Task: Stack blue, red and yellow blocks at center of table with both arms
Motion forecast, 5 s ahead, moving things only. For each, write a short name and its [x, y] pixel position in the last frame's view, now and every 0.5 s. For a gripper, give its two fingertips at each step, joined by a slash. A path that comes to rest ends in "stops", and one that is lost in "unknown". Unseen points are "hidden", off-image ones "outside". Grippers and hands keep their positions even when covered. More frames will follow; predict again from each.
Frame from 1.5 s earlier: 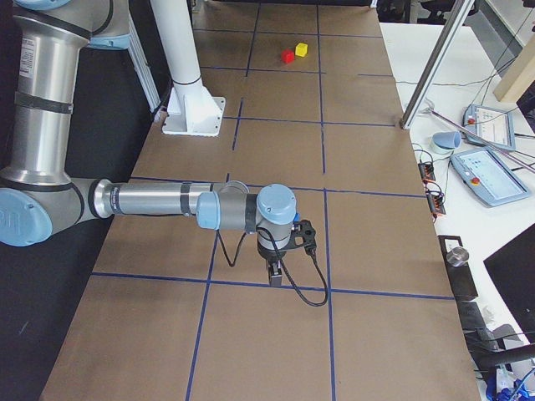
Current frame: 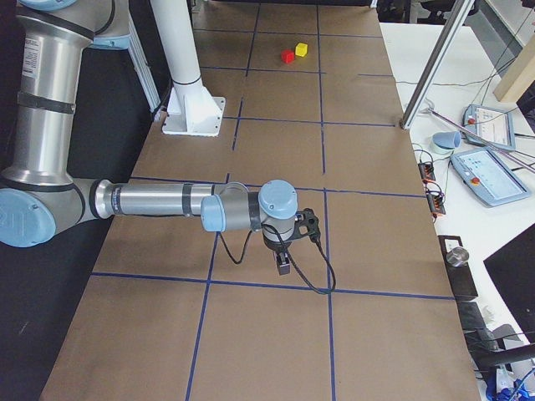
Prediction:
blue block: [292, 220] [292, 220] [292, 220] [292, 220] [292, 213] [293, 204] [293, 195] [290, 151] [287, 121] [284, 119] [281, 118]
robot's right gripper: [275, 240]/[282, 267] [285, 217]/[286, 242] [289, 207]/[283, 228] [289, 207]/[282, 226] [293, 207]/[286, 226] [291, 212]/[286, 226] [294, 189]/[291, 200] [290, 135]/[288, 144] [288, 114]/[286, 122] [284, 114]/[282, 122] [282, 113]/[281, 120]

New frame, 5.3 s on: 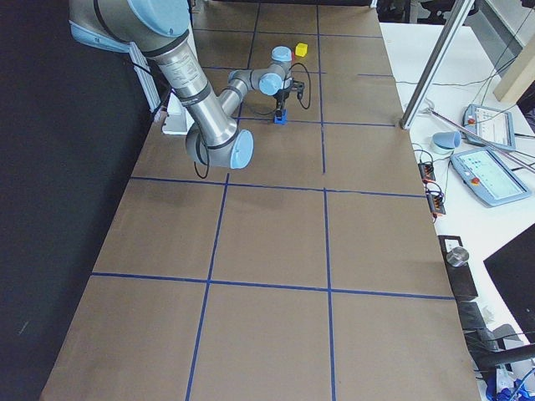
robot's left gripper: outside/[293, 1] outside/[292, 2] [294, 14]/[292, 19] [289, 29]/[293, 35] [282, 41]/[290, 47] [281, 47]/[290, 53] [283, 50]/[291, 57] [282, 54]/[290, 60] [286, 57]/[291, 61] [287, 70]/[290, 74] [285, 84]/[285, 89]
robot's right gripper: [281, 112]/[279, 120] [281, 103]/[281, 116] [286, 98]/[286, 113] [285, 108]/[284, 125] [284, 111]/[284, 127] [285, 109]/[284, 125] [285, 108]/[284, 124] [284, 108]/[284, 124] [284, 107]/[283, 124] [282, 110]/[281, 127] [286, 119]/[284, 137]

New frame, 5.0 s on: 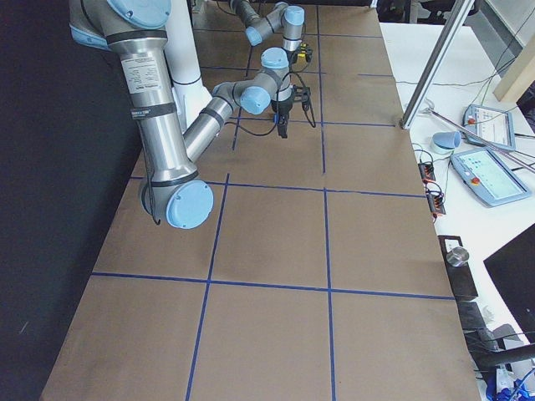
robot's left gripper: [285, 84]/[285, 89] [286, 97]/[286, 103] [282, 101]/[282, 107] [279, 104]/[278, 111] [280, 105]/[280, 112] [281, 105]/[280, 112] [280, 104]/[278, 114] [285, 88]/[284, 98] [296, 58]/[292, 67] [305, 38]/[298, 47] [307, 40]/[299, 48]
robot's right gripper: [286, 119]/[284, 137] [287, 128]/[286, 146] [287, 128]/[286, 145] [287, 127]/[286, 145] [287, 127]/[286, 145] [287, 127]/[286, 145] [287, 128]/[285, 145] [286, 129]/[285, 147] [285, 137]/[284, 154] [283, 151]/[284, 170] [284, 156]/[285, 176]

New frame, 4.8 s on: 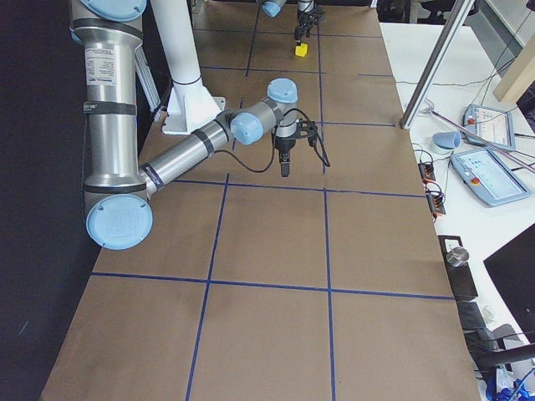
yellow block: [301, 50] [301, 50] [301, 50] [301, 50] [301, 50] [301, 50] [294, 60] [287, 69] [281, 80] [278, 94] [280, 96]
robot's left gripper: [307, 38]/[299, 46] [304, 41]/[297, 48] [302, 40]/[296, 48] [302, 42]/[296, 50] [304, 45]/[299, 52] [304, 48]/[301, 53] [309, 48]/[307, 53] [300, 59]/[300, 64] [282, 77]/[282, 83] [281, 90]/[281, 98] [282, 93]/[282, 100]
robot's right gripper: [284, 156]/[285, 176] [284, 155]/[285, 175] [283, 155]/[285, 174] [284, 155]/[285, 175] [284, 155]/[285, 175] [284, 155]/[285, 174] [285, 153]/[286, 173] [293, 159]/[295, 181] [295, 167]/[298, 188] stops

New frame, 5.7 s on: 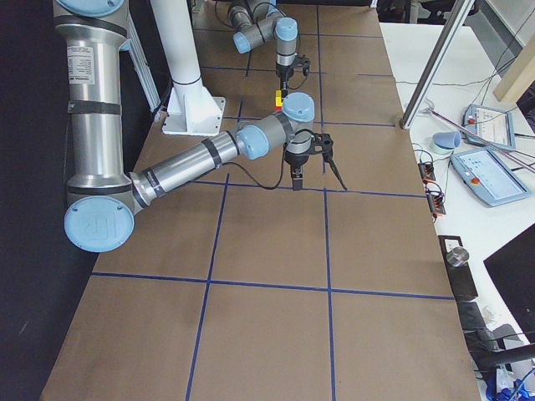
robot's left gripper: [284, 95]/[284, 102] [284, 93]/[284, 103] [284, 86]/[284, 98] [285, 60]/[283, 69] [293, 30]/[287, 38] [300, 2]/[294, 10] outside/[293, 0] outside outside outside outside/[290, 1]
robot's right gripper: [294, 167]/[296, 189] [294, 167]/[296, 189] [294, 167]/[296, 189] [294, 169]/[296, 191] [289, 187]/[293, 211] [281, 214]/[284, 240] [276, 226]/[279, 254] [278, 225]/[282, 252] [287, 218]/[293, 245] [273, 227]/[277, 255] [272, 237]/[275, 265]

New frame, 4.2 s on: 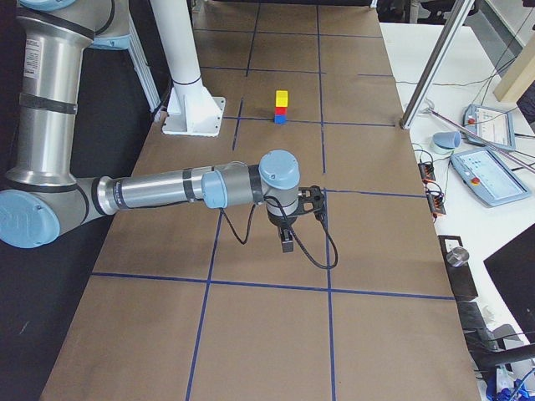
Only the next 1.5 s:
robot's right gripper: [283, 219]/[288, 246] [272, 231]/[275, 259] [271, 239]/[274, 267] [269, 236]/[270, 264]

